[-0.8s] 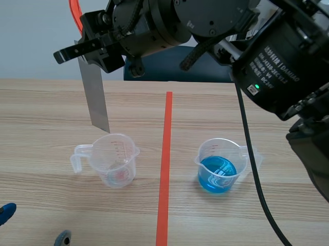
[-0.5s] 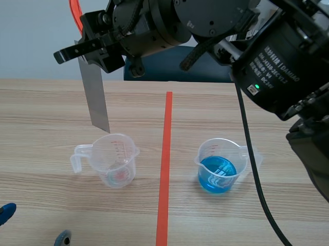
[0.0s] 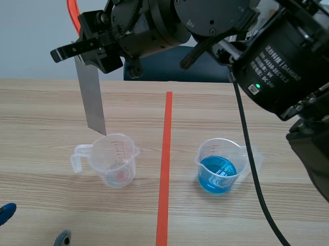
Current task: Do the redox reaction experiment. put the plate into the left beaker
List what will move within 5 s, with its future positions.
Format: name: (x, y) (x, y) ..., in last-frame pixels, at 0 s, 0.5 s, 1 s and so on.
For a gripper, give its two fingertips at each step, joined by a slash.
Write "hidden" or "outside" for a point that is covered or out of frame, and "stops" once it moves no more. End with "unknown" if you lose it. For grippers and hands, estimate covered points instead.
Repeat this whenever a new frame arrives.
metal plate with red loop: (89, 88) (82, 88) (81, 76) (96, 113) (104, 113) (112, 113) (113, 128) (113, 141) (109, 147) (120, 142) (123, 141)
robot's right gripper: (84, 54)/(85, 54) (79, 54)/(79, 54) (78, 42)/(79, 42) (92, 83)/(93, 83) (114, 91)/(114, 90) (112, 87)/(113, 87) (111, 111)/(111, 111) (112, 121)/(112, 121) (103, 131)/(103, 131) (93, 136)/(128, 111) (94, 135)/(130, 108)

